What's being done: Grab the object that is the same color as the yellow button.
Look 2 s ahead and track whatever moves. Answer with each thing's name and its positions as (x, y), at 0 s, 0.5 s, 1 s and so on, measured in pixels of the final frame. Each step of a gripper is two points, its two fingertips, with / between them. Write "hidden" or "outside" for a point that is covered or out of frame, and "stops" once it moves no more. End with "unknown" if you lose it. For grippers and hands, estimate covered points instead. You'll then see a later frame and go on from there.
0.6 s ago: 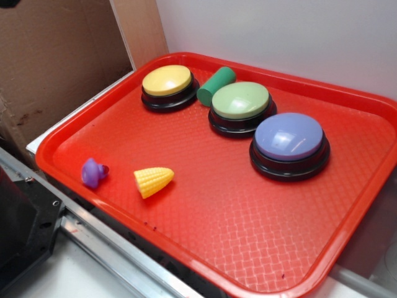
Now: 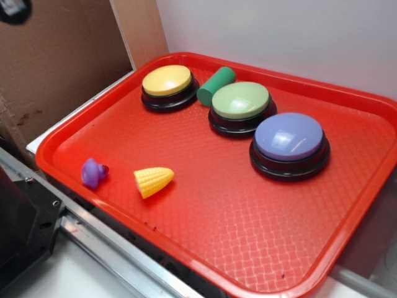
robot's right gripper: outside/(27, 16) (63, 60)/(95, 76) (124, 123)/(154, 147) (146, 168)/(175, 198) (150, 179)/(172, 199)

